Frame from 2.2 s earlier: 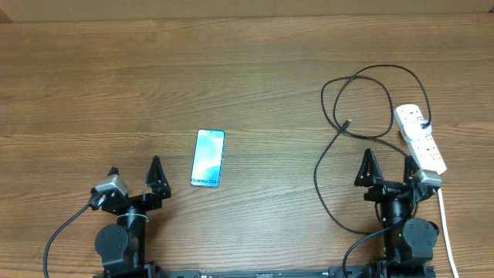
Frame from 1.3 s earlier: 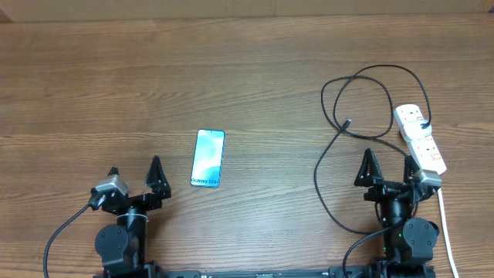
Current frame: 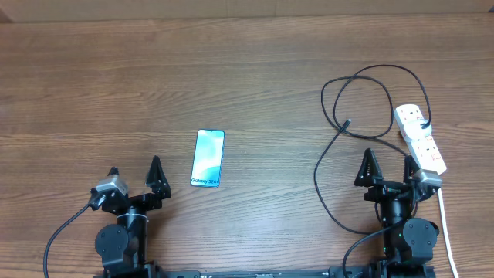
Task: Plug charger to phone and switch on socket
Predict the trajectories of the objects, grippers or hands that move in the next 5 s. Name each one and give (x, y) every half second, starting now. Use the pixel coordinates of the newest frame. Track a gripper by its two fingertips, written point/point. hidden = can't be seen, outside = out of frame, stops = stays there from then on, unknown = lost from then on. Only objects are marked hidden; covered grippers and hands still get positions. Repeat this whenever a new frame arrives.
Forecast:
robot's left gripper: (118, 168)/(154, 159) (118, 168)/(154, 159) (118, 168)/(154, 159) (118, 168)/(154, 159) (118, 168)/(154, 159) (114, 169)/(151, 159) (113, 170)/(150, 159) (110, 158)/(154, 155) (124, 122)/(170, 124) (181, 122)/(221, 131) (188, 145)/(225, 149)

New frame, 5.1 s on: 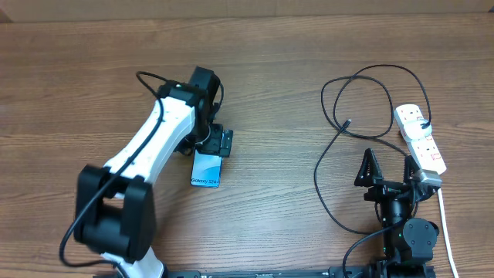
Galaxy smartphone: (208, 158) (208, 158) (208, 158) (208, 160) (209, 156) (210, 153) (210, 155) (210, 156) (209, 157) (210, 155) (211, 144)
robot's left gripper: (189, 150)/(225, 153) (190, 153)/(225, 156) (192, 156)/(224, 159) (197, 158)/(218, 160) (198, 152)/(219, 152) (199, 151)/(220, 152) (199, 150)/(220, 150) (196, 155)/(224, 156) (197, 156)/(222, 157) (198, 156)/(221, 157) (198, 144)/(221, 145)

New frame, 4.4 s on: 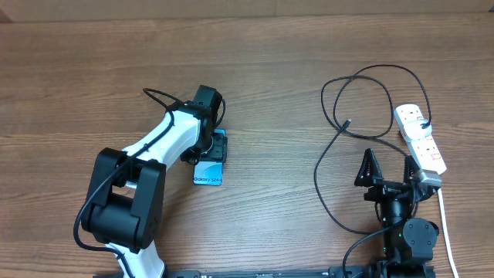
Galaxy smartphone: (209, 157) (211, 146) (217, 136) (237, 130) (241, 125) (239, 120) (237, 116) (235, 115) (234, 113) (237, 111) (239, 111)
robot's left gripper: (198, 156)/(221, 157) (198, 150)/(220, 151) (204, 134)/(227, 133) (228, 135)/(250, 127) (230, 129)/(249, 115) (231, 125)/(248, 107) (228, 123)/(246, 106) (227, 123)/(244, 106) (225, 120)/(243, 104) (227, 117)/(245, 101) (230, 117)/(248, 102)
robot's right gripper: (371, 151)/(408, 158) (371, 151)/(408, 158) (371, 151)/(408, 158) (370, 151)/(408, 158) (350, 157)/(379, 155) (328, 175)/(339, 168) (313, 181)/(325, 175) (264, 174)/(281, 162) (238, 138)/(260, 129) (232, 118)/(248, 115) (243, 112)/(252, 114)

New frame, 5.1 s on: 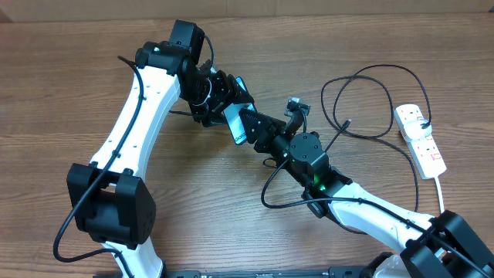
Galaxy smartphone: (239, 111) (240, 110) (241, 110) (241, 110) (240, 112) (235, 118) (224, 130) (231, 129) (225, 135) (215, 136) (211, 137)
robot's left gripper: (230, 117)/(248, 102) (231, 116)/(248, 101) (232, 117)/(250, 102) (232, 117)/(250, 102) (228, 120)/(253, 99) (207, 106)/(232, 80) (145, 114)/(168, 86) (104, 166)/(145, 147) (176, 158)/(179, 131) (199, 146)/(201, 125) (199, 140)/(200, 131)
robot's right gripper: (244, 111)/(253, 113) (239, 118)/(248, 120) (243, 117)/(247, 118) (244, 118)/(246, 119) (245, 120)/(246, 120) (242, 123)/(242, 123) (235, 138)/(235, 138) (242, 134)/(242, 134) (239, 138)/(239, 138) (225, 139)/(225, 139) (221, 140)/(221, 141)

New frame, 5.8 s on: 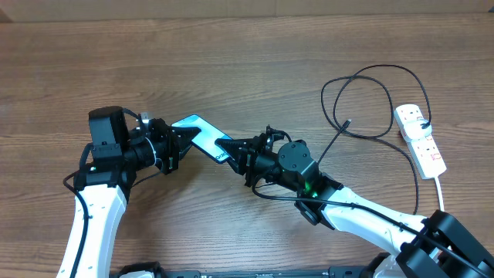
Galaxy smartphone: (204, 139) (201, 140) (199, 145) (217, 138) (220, 136) (219, 136) (219, 138) (218, 135) (217, 126) (215, 117) (220, 115)
black charger cable: (364, 135) (364, 135) (364, 135) (364, 135) (364, 135) (364, 135) (363, 136) (361, 139) (356, 146) (351, 153) (343, 152)
robot's left gripper: (197, 133)/(197, 133) (193, 134)/(193, 134) (191, 137)/(191, 137) (212, 128)/(212, 128) (214, 128)/(214, 128) (215, 128)/(215, 128) (215, 129)/(215, 129) (214, 129)/(214, 129) (212, 115)/(212, 115) (210, 105)/(210, 105) (215, 105)/(215, 104)
robot's right gripper: (217, 144)/(217, 144) (219, 148)/(221, 163) (270, 137)/(298, 154) (311, 113)/(340, 130) (327, 120)/(346, 135) (334, 130)/(350, 143) (336, 132)/(341, 136) (325, 141)/(325, 141) (317, 165)/(317, 165) (275, 200)/(275, 200) (249, 192)/(249, 192)

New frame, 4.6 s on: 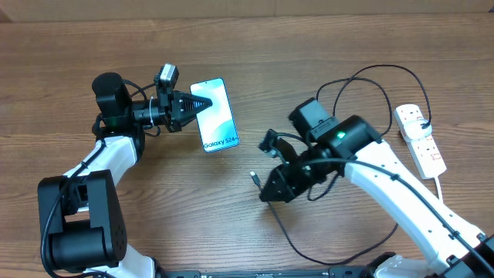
Galaxy smartphone: (215, 115) (221, 115) (222, 115) (222, 115) (223, 115) stops
black charger cable: (350, 154) (342, 151) stops
robot's left gripper: (210, 105)/(210, 105) (217, 105)/(217, 105) (218, 105)/(218, 105) (218, 106)/(218, 106) (218, 106)/(218, 105) (223, 106)/(223, 106) stops
robot's right gripper: (266, 198)/(266, 198) (246, 188)/(246, 188) (240, 179)/(240, 179) (239, 177)/(239, 177) (240, 176)/(240, 176) (240, 176)/(240, 176) (242, 179)/(242, 179) (242, 178)/(242, 178) (242, 175)/(242, 175) (236, 169)/(237, 168) (233, 173)/(247, 165)

